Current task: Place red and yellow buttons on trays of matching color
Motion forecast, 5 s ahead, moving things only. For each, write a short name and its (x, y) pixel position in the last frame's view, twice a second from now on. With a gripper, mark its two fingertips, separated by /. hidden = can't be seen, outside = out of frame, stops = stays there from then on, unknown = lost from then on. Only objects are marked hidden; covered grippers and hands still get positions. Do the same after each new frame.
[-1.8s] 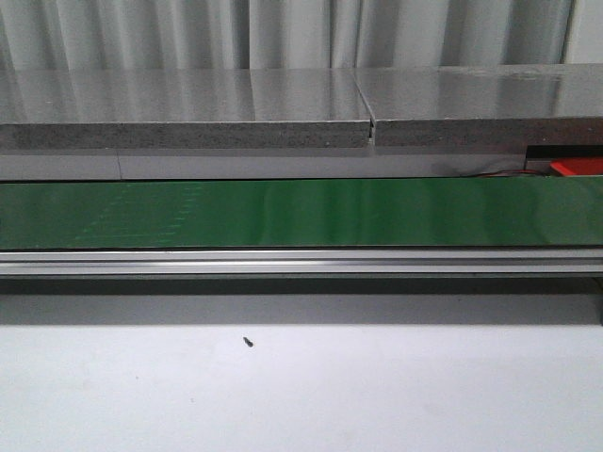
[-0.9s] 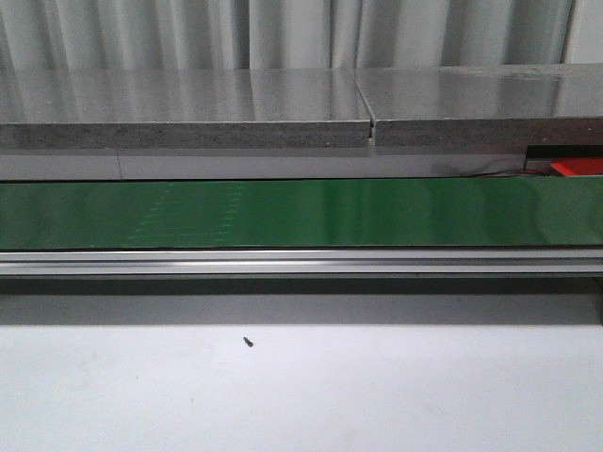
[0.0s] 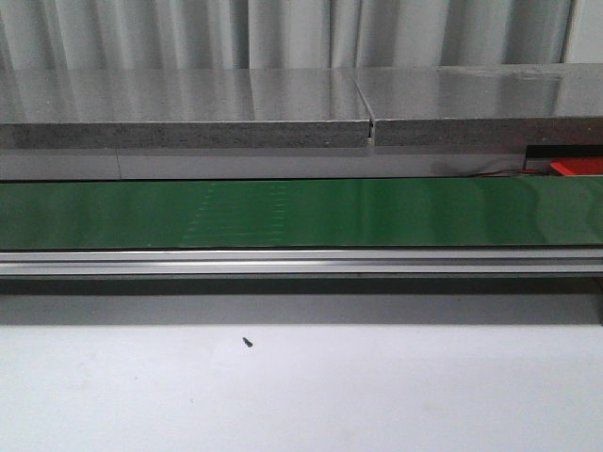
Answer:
yellow push button: hidden hidden hidden hidden (2, 205) (7, 192) (24, 186) (48, 185) (76, 184) (106, 184) (137, 183)

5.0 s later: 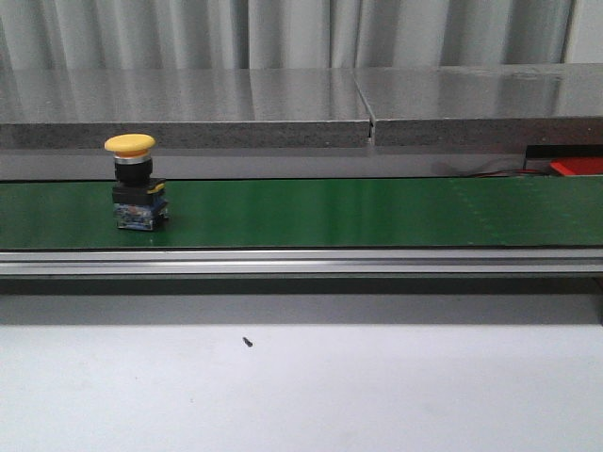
yellow push button: (137, 183) (168, 183) (200, 183) (231, 183) (260, 182) (288, 182) (317, 182) (346, 182) (379, 181) (411, 181) (495, 122)
red push button: hidden hidden hidden hidden hidden (9, 192) (22, 191) (43, 190) (75, 189) (107, 189) (141, 189)
robot's right gripper: outside outside outside outside outside outside outside (534, 38)/(594, 35) (430, 90)/(485, 85) (395, 158)/(438, 151) (414, 128)/(446, 125)

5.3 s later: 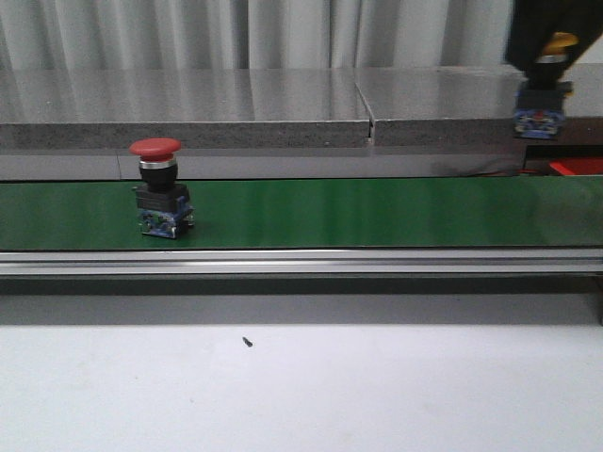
red push button: (161, 188) (193, 188) (224, 188) (255, 187) (286, 187) (318, 187) (351, 186) (383, 186) (412, 185) (490, 162) hidden
robot's right gripper: (525, 58)/(561, 58) outside outside outside outside outside (509, 112)/(559, 115) (410, 148)/(466, 145) (401, 171)/(429, 167) (460, 129)/(488, 128) outside

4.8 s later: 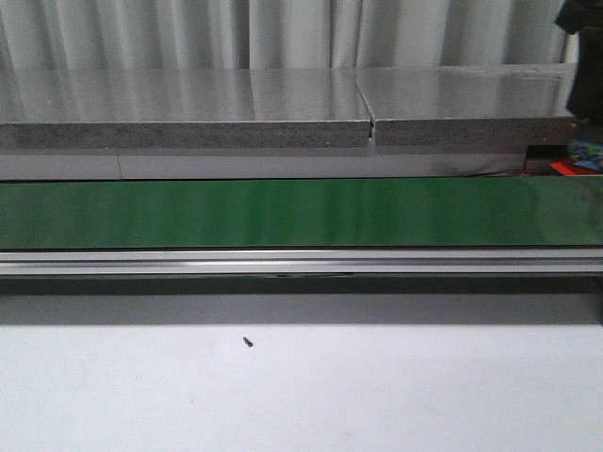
robot's right gripper: (588, 110)/outside outside outside outside outside outside outside outside outside outside outside

